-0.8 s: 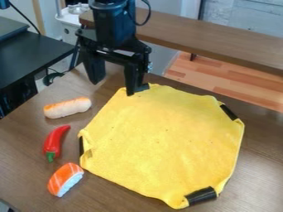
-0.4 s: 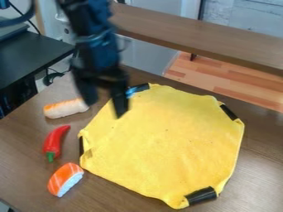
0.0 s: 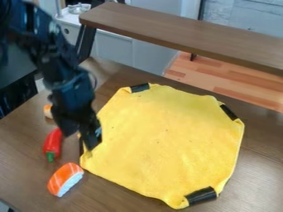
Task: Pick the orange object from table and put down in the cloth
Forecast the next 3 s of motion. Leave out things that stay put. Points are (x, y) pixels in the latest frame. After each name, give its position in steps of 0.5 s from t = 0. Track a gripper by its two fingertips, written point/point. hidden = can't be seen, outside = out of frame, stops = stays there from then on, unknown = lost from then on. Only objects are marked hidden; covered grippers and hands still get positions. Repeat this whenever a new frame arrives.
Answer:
orange salmon sushi: (65, 179) (65, 179) (62, 179) (60, 178) (86, 173) (119, 167) (153, 162)
black robot gripper: (68, 135)/(90, 150) (61, 164)/(80, 183) (56, 167)/(73, 184) (51, 171)/(66, 185) (78, 167)/(92, 181) (112, 162)/(125, 175) (146, 157)/(158, 170)

